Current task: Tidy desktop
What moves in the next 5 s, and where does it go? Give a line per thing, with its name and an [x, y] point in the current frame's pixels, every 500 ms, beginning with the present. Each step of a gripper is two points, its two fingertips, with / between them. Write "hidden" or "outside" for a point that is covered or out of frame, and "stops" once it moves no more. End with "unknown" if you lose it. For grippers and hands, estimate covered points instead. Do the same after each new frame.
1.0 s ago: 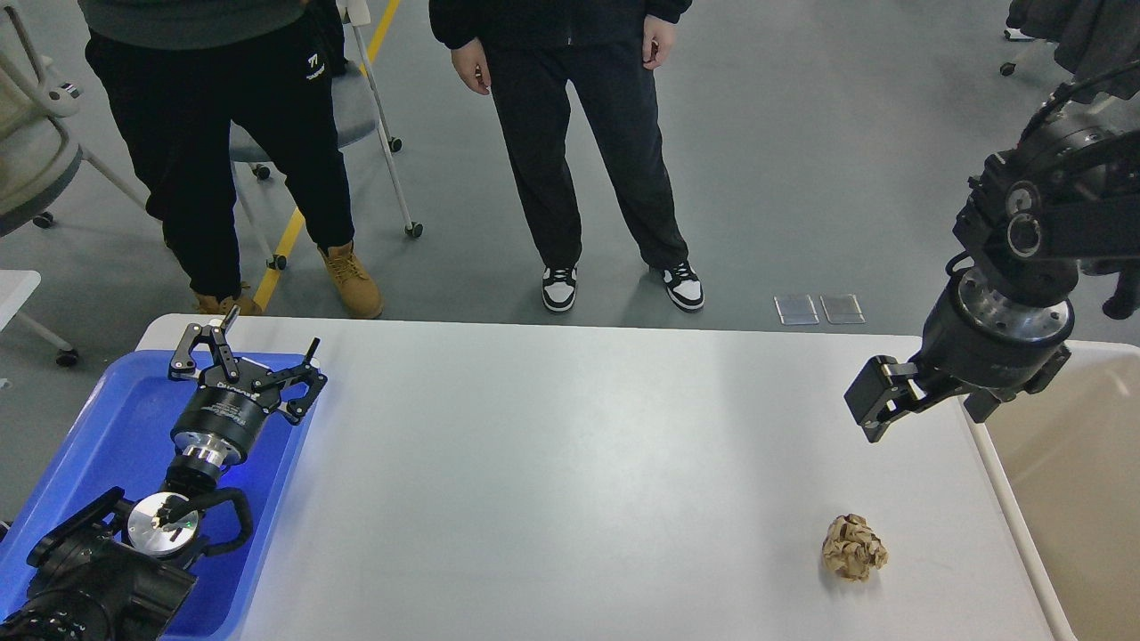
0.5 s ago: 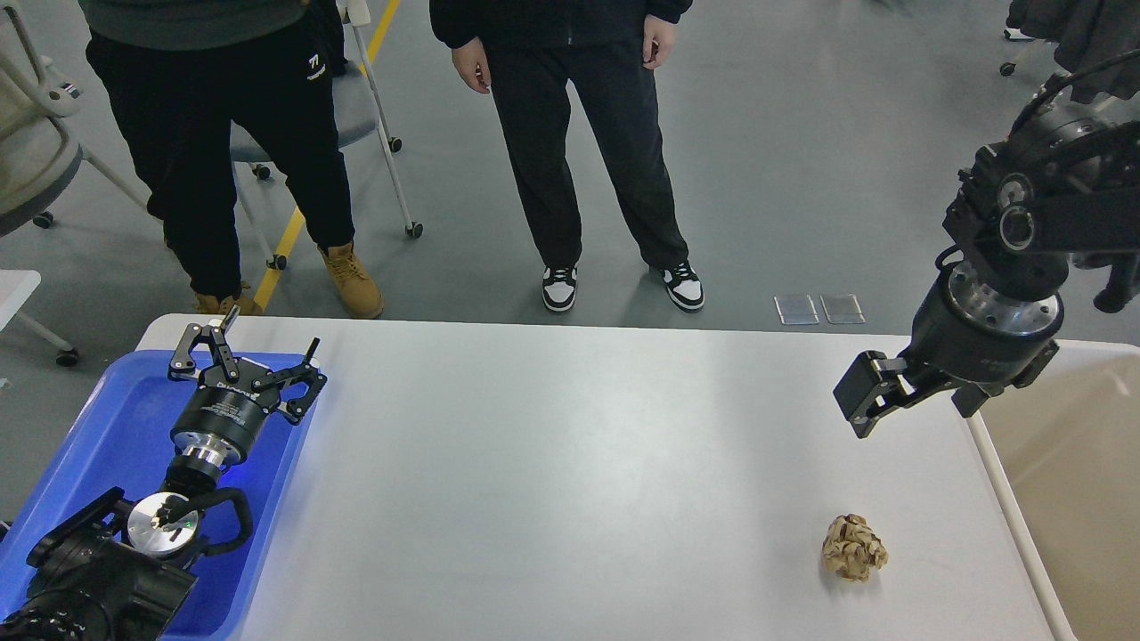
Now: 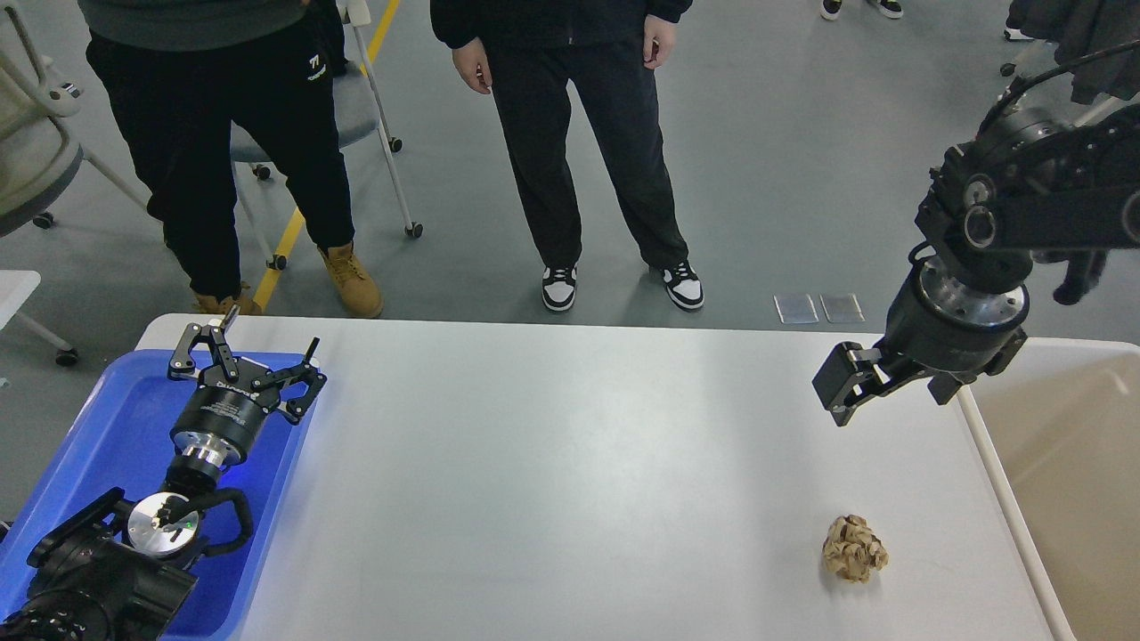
crumpled brown paper ball: [853, 547] [853, 547] [853, 547] [853, 548] [857, 552] [864, 554] [898, 529] [1027, 379] [1135, 240] hidden hidden
robot's right gripper: [823, 413]/[912, 396] [802, 464]/[880, 454] [801, 526]/[874, 520] [814, 534]/[887, 529] [827, 550]/[877, 546] [848, 548]/[848, 548] [885, 521]/[885, 521] [1000, 368]/[1000, 368] outside outside outside

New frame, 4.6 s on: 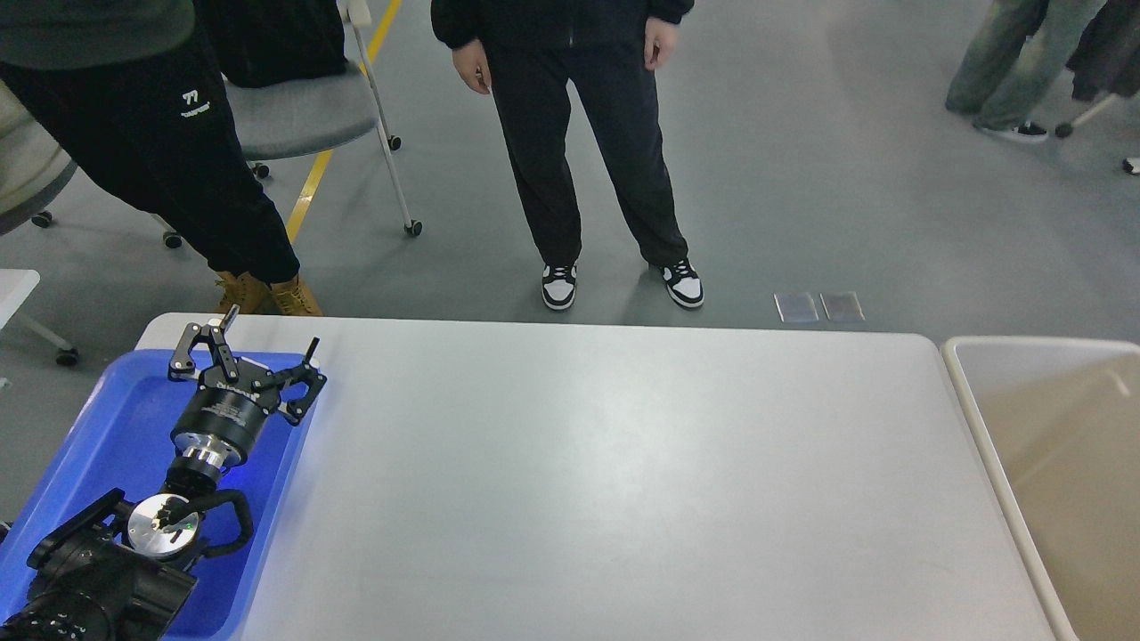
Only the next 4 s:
robot's right gripper: outside outside [1111, 473]/[1108, 489] [1127, 474]/[1110, 543] outside/[1120, 383] [1041, 86]/[986, 165] [874, 156]/[813, 213] [872, 236]/[809, 281] unknown

